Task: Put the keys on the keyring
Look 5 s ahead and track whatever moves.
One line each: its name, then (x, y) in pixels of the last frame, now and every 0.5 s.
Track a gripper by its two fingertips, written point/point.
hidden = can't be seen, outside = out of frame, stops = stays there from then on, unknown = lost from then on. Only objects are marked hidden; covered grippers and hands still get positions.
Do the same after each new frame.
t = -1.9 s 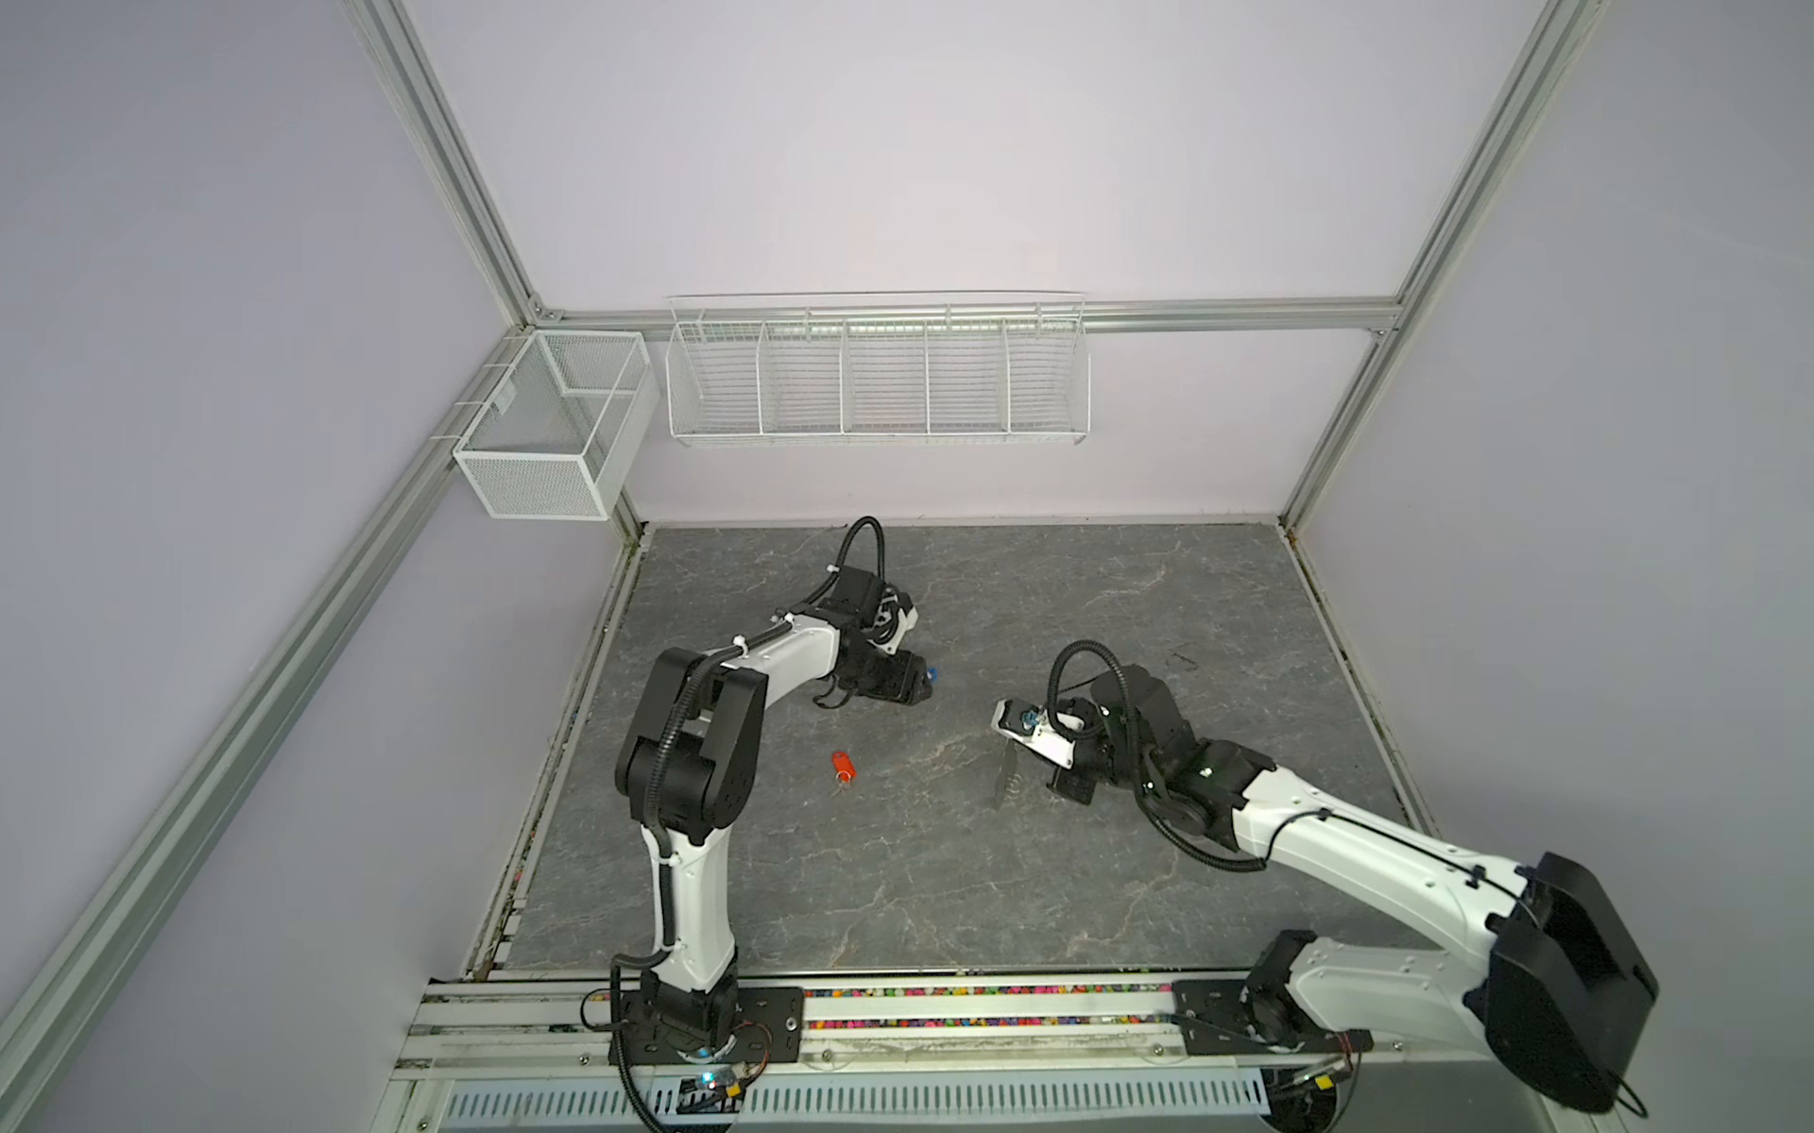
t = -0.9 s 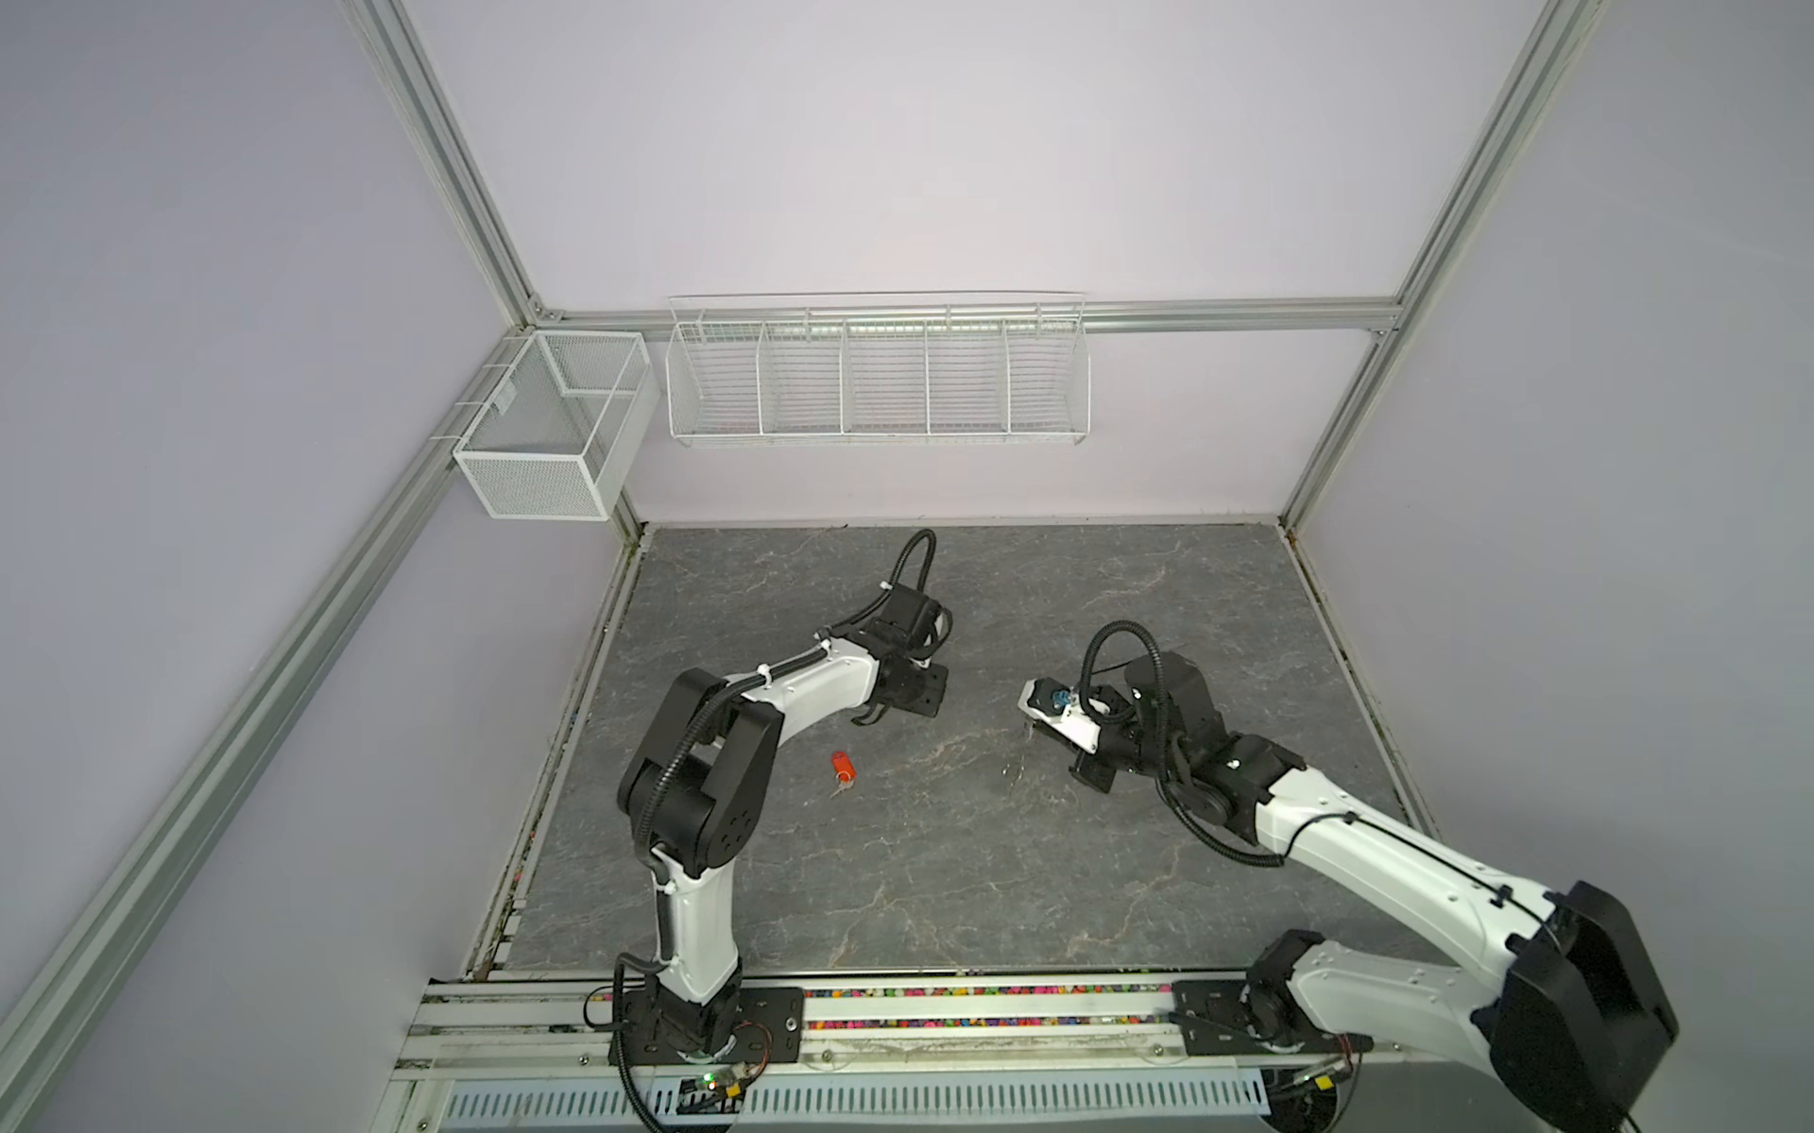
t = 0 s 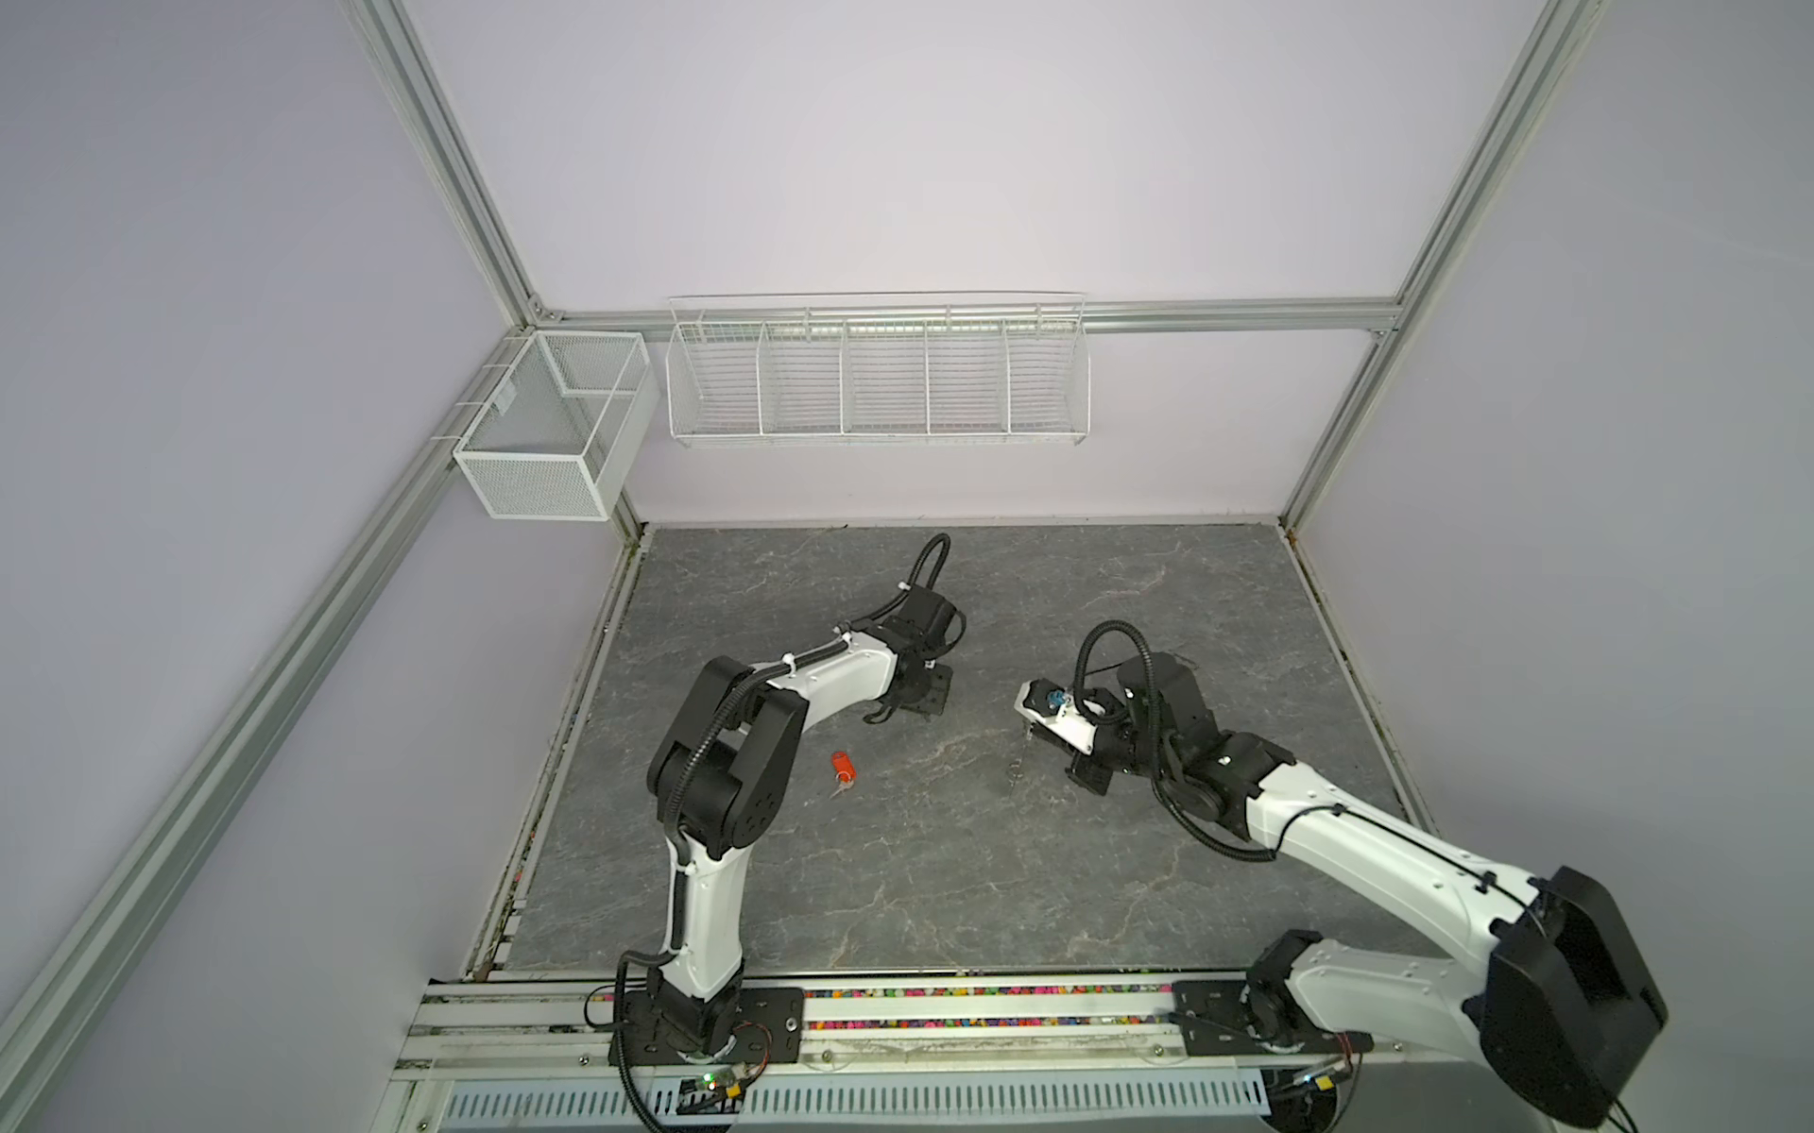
robot's left gripper: (915, 694)/(929, 697) (917, 691)/(926, 693) (919, 692)/(920, 693) (937, 674)/(937, 675) (976, 730)/(976, 732) (994, 734)/(994, 736) (1001, 733)/(1001, 734) (1005, 724)/(1005, 725) stops

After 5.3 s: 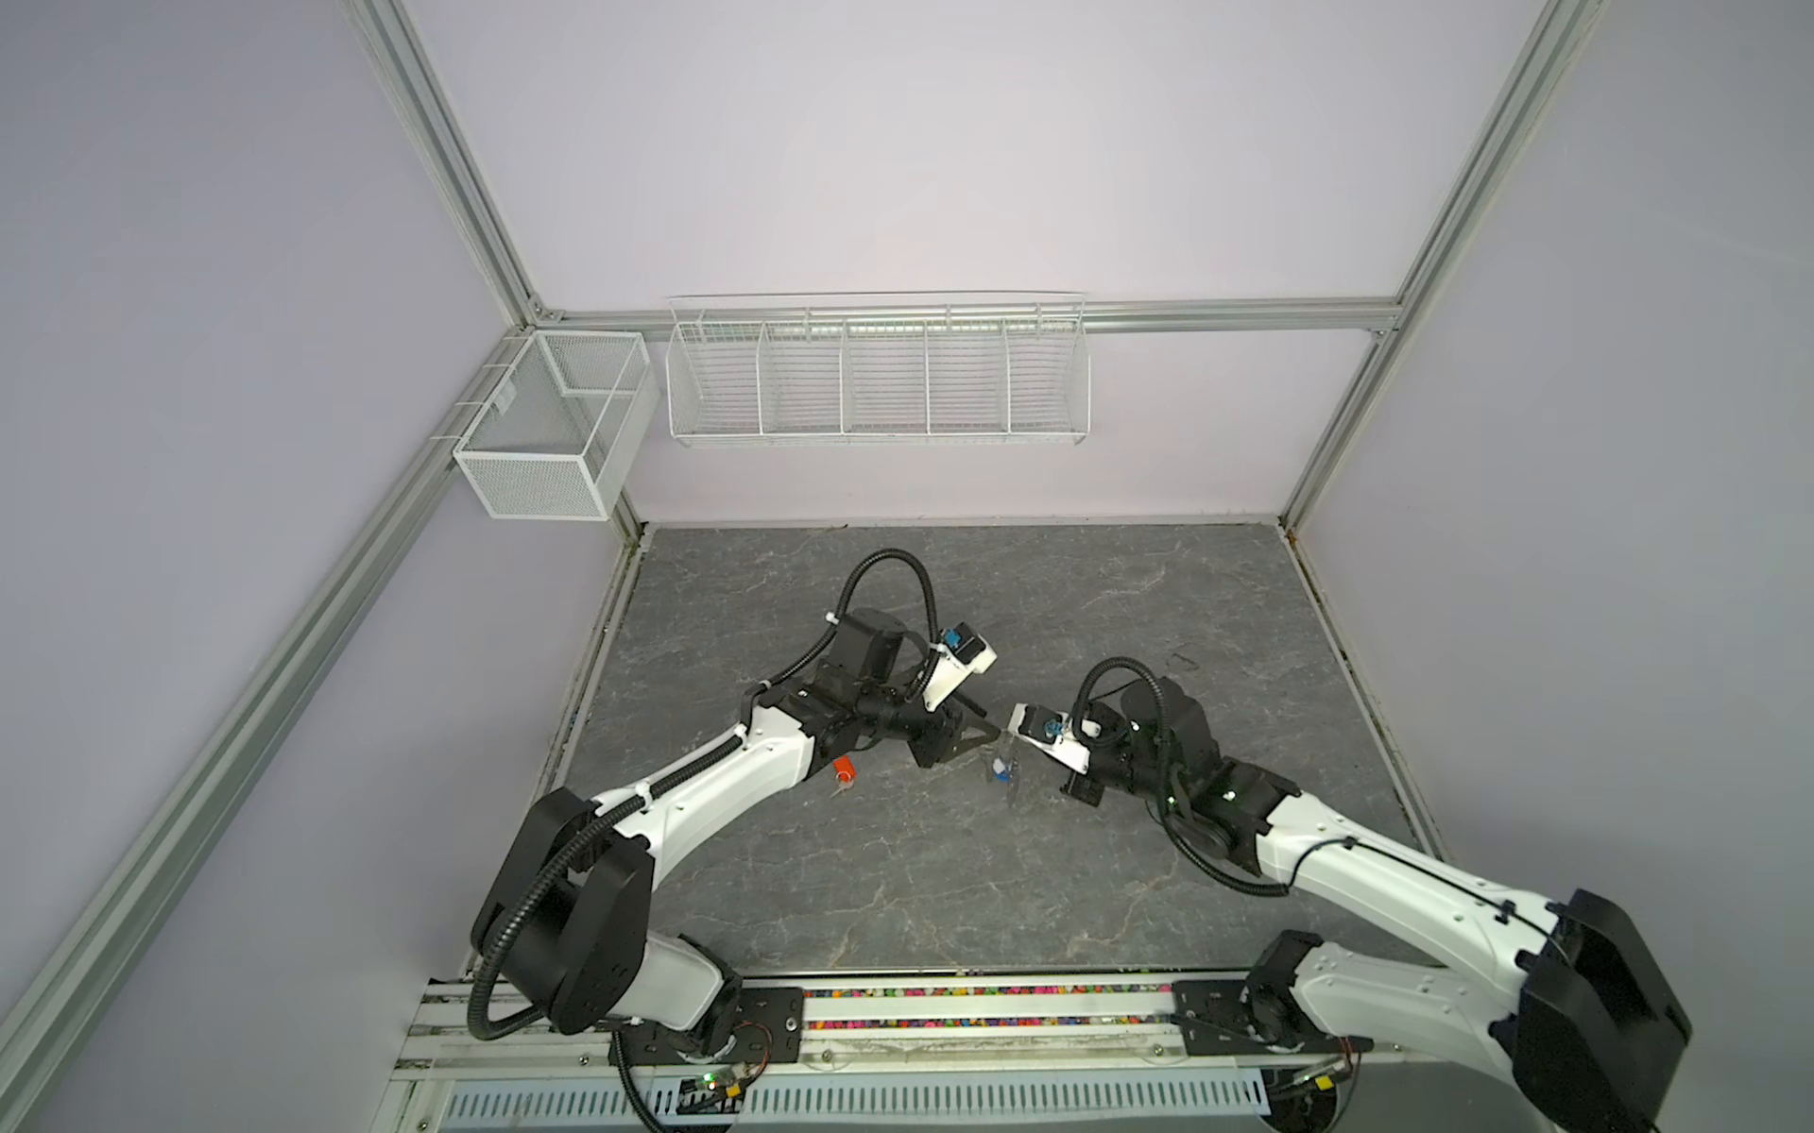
blue-tagged key: (998, 768) (998, 768) (998, 768) (998, 768) (998, 768) (1000, 768) (985, 762) (958, 753) (977, 769) (997, 776) (1003, 779)
large metal keyring: (1015, 768) (1035, 756) (1049, 749) (1042, 753) (1042, 751) (1039, 753) (1029, 760) (1015, 770) (1010, 779) (1008, 792) (1016, 800)
robot's left gripper: (985, 716)/(996, 734) (965, 729)/(980, 745) (961, 752)/(974, 765) (976, 740)/(982, 748) (979, 753)/(984, 761) (982, 755)/(983, 756) (972, 756)/(973, 757) (956, 741)/(957, 742) (973, 758)/(974, 759) (994, 764)/(995, 765) (1000, 765)/(1001, 766)
robot's right gripper: (1024, 728)/(1025, 726) (1048, 708)/(1049, 706) (1063, 716)/(1064, 714) (1063, 716)/(1065, 714) (1062, 717)/(1063, 715) (1062, 717)/(1063, 715) (1049, 728)/(1049, 726) (1030, 742)/(1031, 740) (1024, 744)/(1025, 742) stops

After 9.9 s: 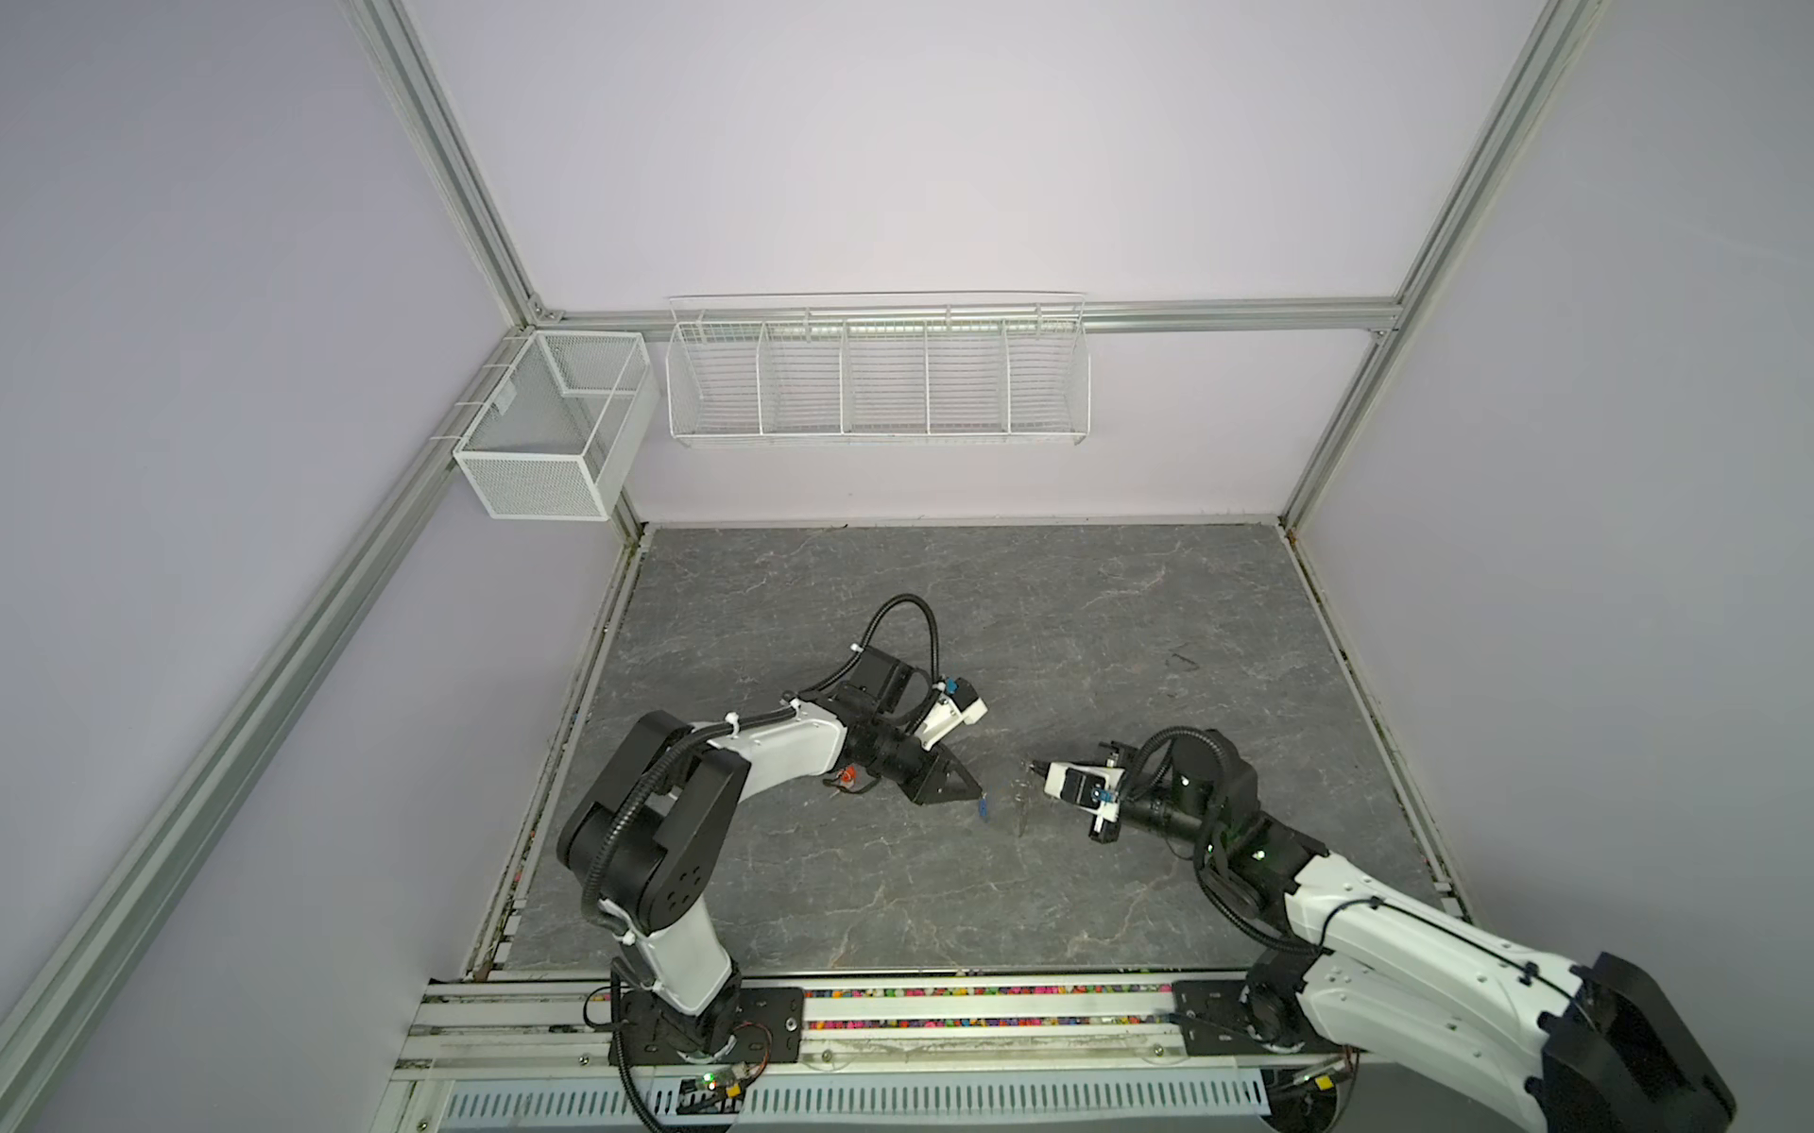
large metal keyring: (1026, 804) (1014, 806) (1003, 807) (999, 805) (997, 802) (995, 799) (998, 795) stops
robot's left gripper: (977, 793)/(978, 793) (947, 762)/(967, 788) (999, 743)/(1005, 770) (1015, 762)/(1017, 778) (1020, 773)/(1020, 774) (1020, 773)/(1021, 775) (1014, 773)/(1014, 774) (1018, 757)/(1018, 758) (1018, 737)/(1019, 738) (1015, 750)/(1016, 751) (1016, 763)/(1017, 764)

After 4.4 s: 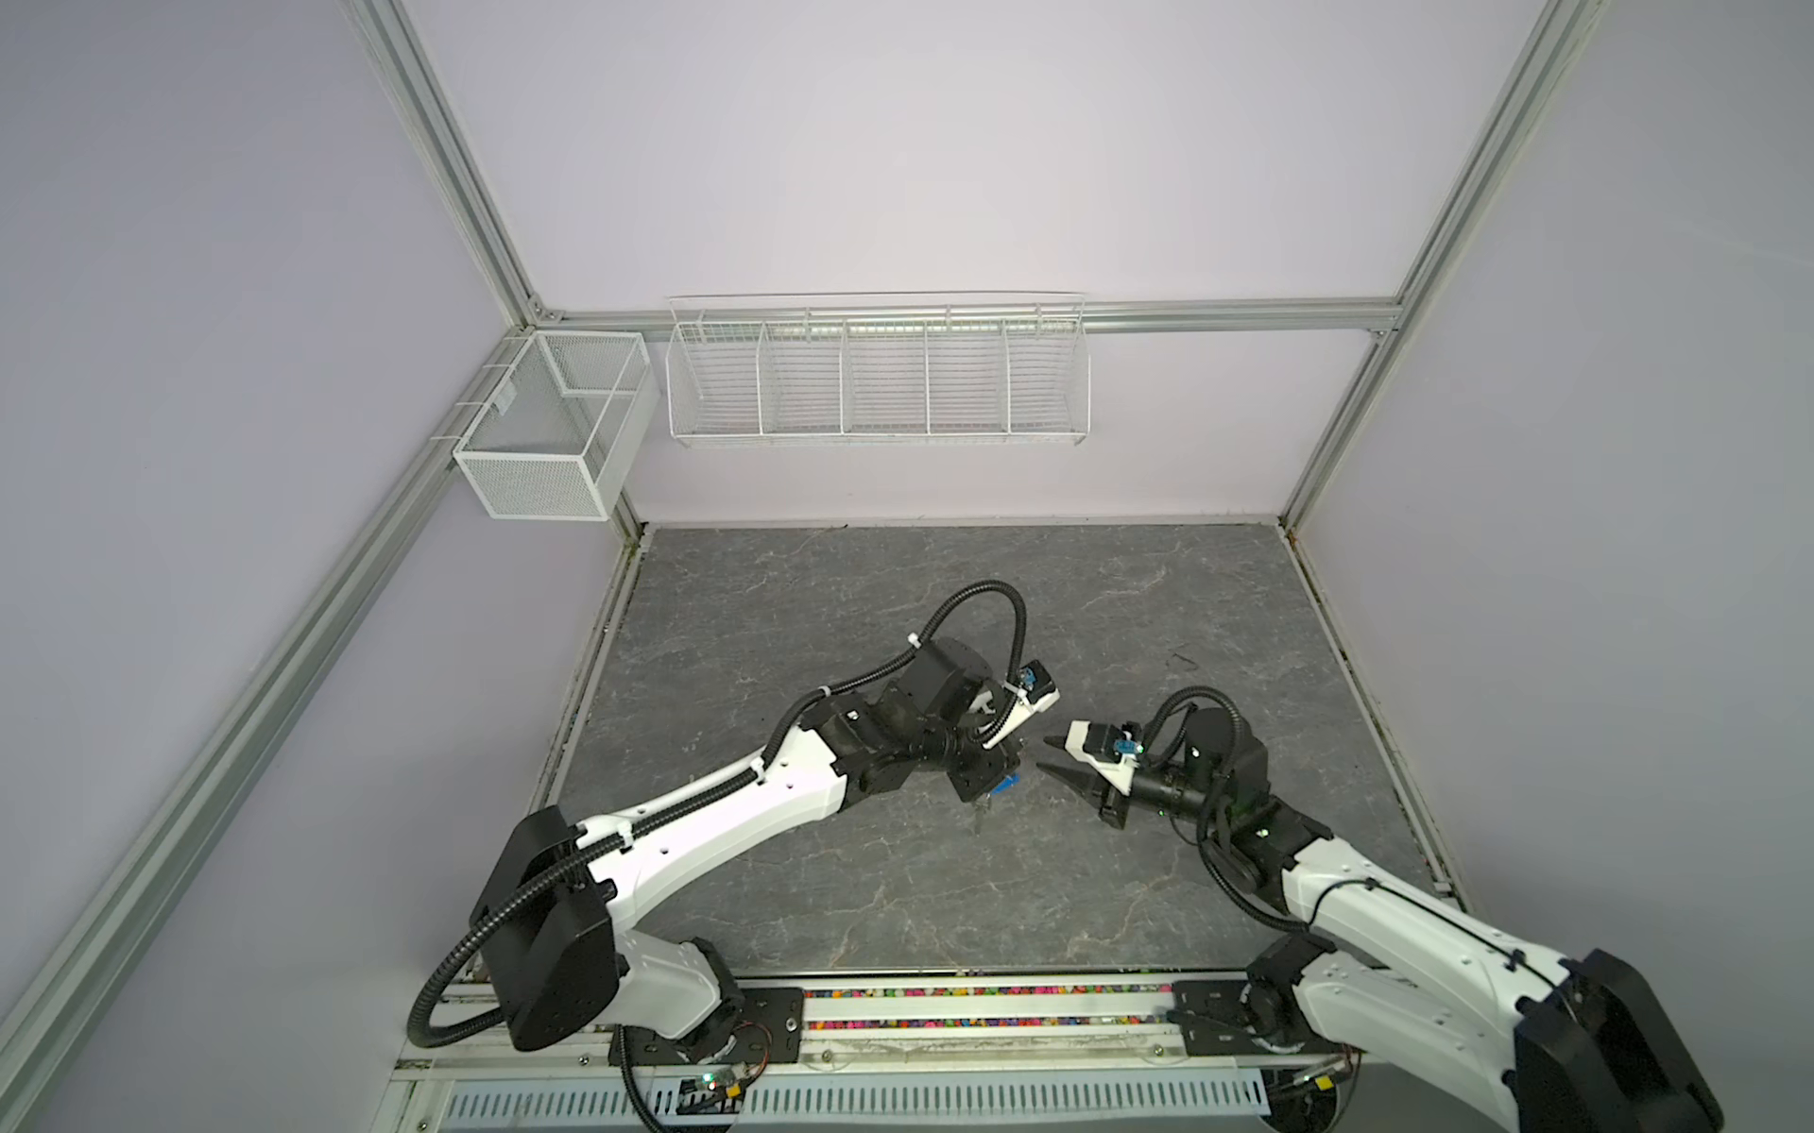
blue-tagged key: (1003, 785) (1001, 798) (999, 811) (1003, 810) (987, 820) (969, 833) (972, 841) (949, 844) stops
large metal keyring: (1001, 776) (1003, 783) (1005, 790) (1003, 796) (989, 806) stops
robot's left gripper: (1015, 745)/(1016, 746) (1016, 762)/(1016, 763) (1016, 769)/(1017, 770) (1012, 779)/(1013, 780) (1009, 788)/(1009, 789) (1016, 791)/(1017, 792) (1011, 788)/(1012, 789) (997, 769)/(1007, 798) (987, 782)/(993, 803) (1006, 781)/(1008, 787) (1010, 786)/(1012, 794)
robot's right gripper: (1039, 760)/(1046, 739) (1028, 760)/(1032, 746) (1023, 767)/(1024, 760) (1013, 780)/(1015, 770) (1009, 791)/(1009, 782) stops

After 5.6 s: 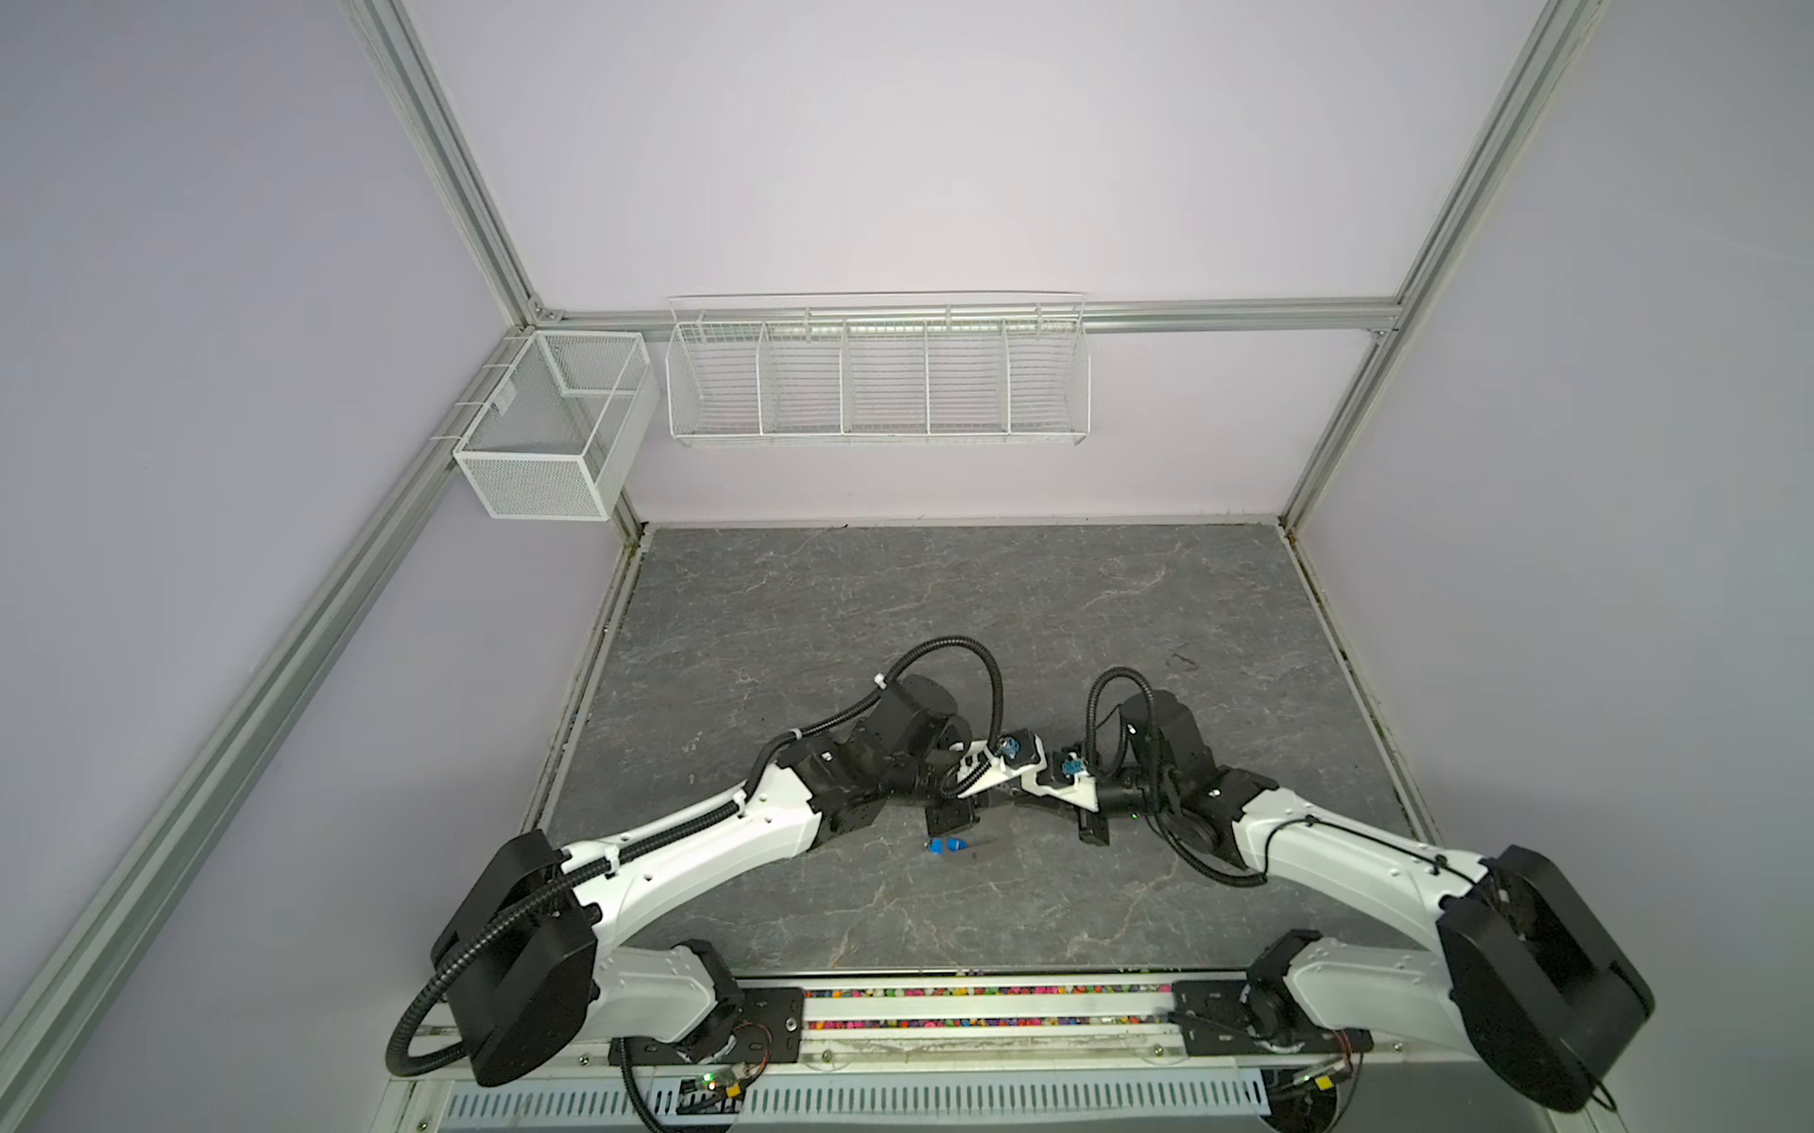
robot's left gripper: (1005, 775)/(1009, 797) (1003, 783)/(1006, 798) (1012, 791)/(1012, 793) (1019, 791)/(1019, 793) (989, 763)/(998, 789) (931, 787)/(947, 801) (902, 839)/(917, 850) (920, 836)/(930, 846) stops

